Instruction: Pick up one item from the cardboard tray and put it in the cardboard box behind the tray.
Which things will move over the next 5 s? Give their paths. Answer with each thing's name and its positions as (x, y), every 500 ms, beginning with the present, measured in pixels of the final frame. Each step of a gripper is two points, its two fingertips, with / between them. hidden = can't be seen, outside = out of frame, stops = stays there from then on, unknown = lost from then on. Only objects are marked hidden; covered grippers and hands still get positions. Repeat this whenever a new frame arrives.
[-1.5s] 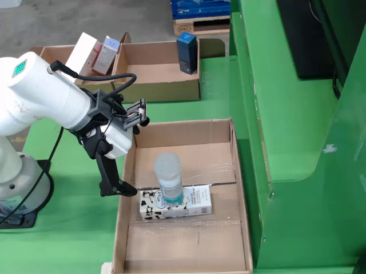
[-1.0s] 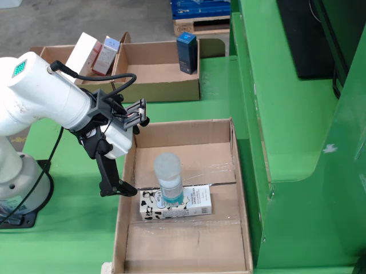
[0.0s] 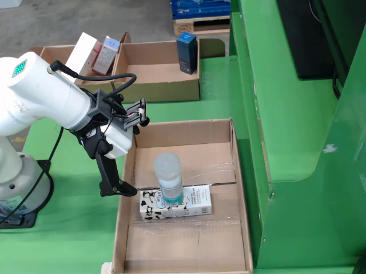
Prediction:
robot's right gripper: (134, 146)/(128, 200) (134, 146)/(128, 200) (134, 146)/(128, 200) (134, 146)/(128, 200) (134, 146)/(128, 200) (134, 146)/(128, 200) (139, 140)/(136, 192) (149, 136)/(149, 187) (152, 133)/(153, 184) (153, 133)/(153, 184) (160, 140)/(162, 190)

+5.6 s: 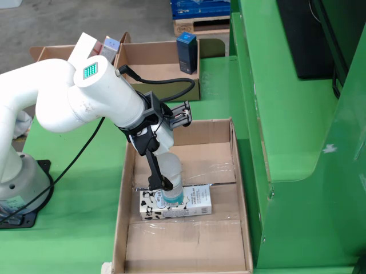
white bottle with teal label: (170, 179) (170, 179) (170, 179) (170, 178) (169, 174) (168, 170) (168, 170) (168, 170) (172, 167) (197, 142) (209, 125)
robot's right gripper: (164, 145)/(166, 195) (164, 145)/(166, 195) (164, 145)/(166, 195) (167, 153)/(169, 192) (169, 164)/(171, 186) (170, 165)/(171, 184) (170, 165)/(171, 184) (169, 165)/(170, 185) (168, 169)/(170, 188) (186, 158)/(188, 177) (219, 105)/(215, 122)

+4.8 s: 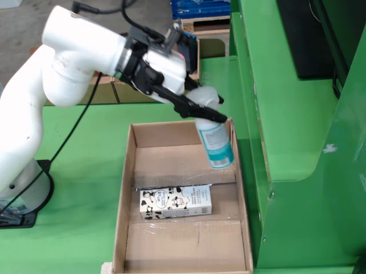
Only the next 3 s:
white bottle with teal label: (211, 127) (207, 121) (202, 115) (192, 79) (178, 48) (147, 38) (129, 31)
robot's right gripper: (214, 122)/(218, 138) (217, 108)/(210, 126) (218, 102)/(212, 118) (211, 46)/(217, 58) (187, 27)/(199, 36) (142, 5)/(158, 12) (132, 20)/(147, 26)

